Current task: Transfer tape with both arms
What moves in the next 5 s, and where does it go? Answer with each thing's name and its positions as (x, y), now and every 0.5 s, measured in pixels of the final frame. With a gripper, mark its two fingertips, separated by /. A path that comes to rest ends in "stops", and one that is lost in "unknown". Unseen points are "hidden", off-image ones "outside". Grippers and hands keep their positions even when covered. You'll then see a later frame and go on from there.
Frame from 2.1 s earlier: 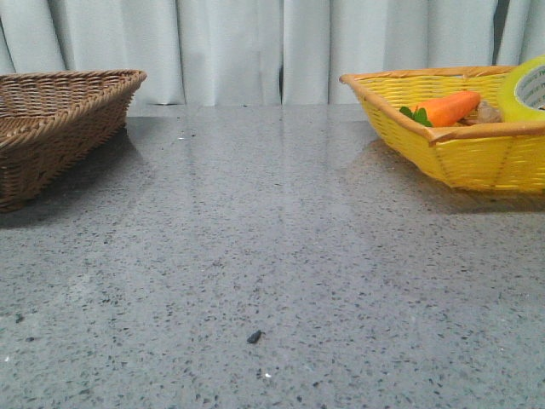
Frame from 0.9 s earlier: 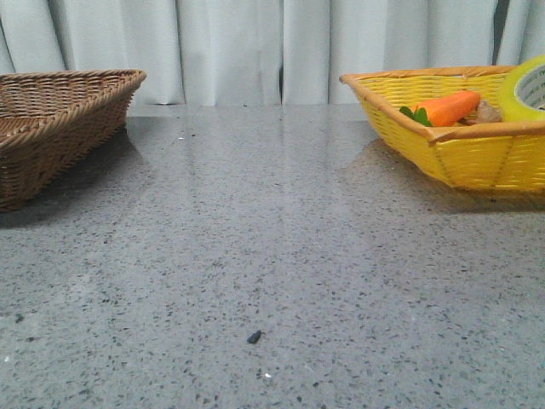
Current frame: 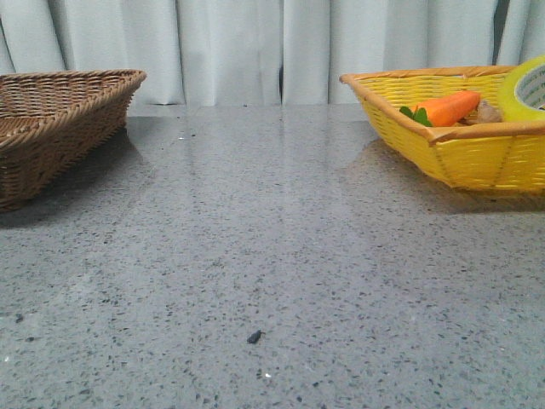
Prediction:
yellow tape roll: (538, 96) (538, 96) (538, 96) (538, 96) (538, 96) (540, 104) (514, 115) (378, 129) (242, 142) (203, 155) (189, 168)
right gripper: outside outside outside outside outside outside (481, 110)/(517, 107) (337, 106)/(388, 111) (193, 101)/(259, 116) outside outside

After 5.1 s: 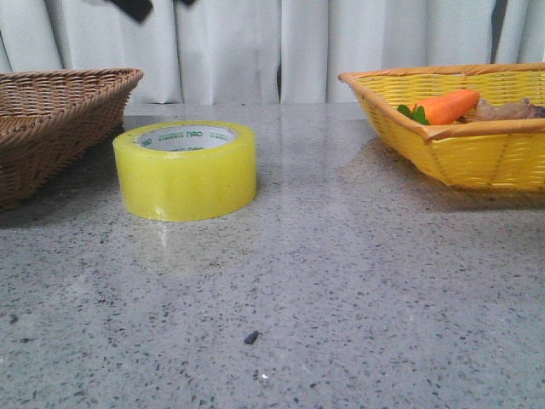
yellow tape roll: (186, 170) (187, 169) (189, 167) (196, 12) hidden (0, 115) stops
left gripper: (142, 20)/(189, 3) (155, 126)/(194, 122) (159, 155)/(184, 155) outside outside outside outside outside outside outside outside

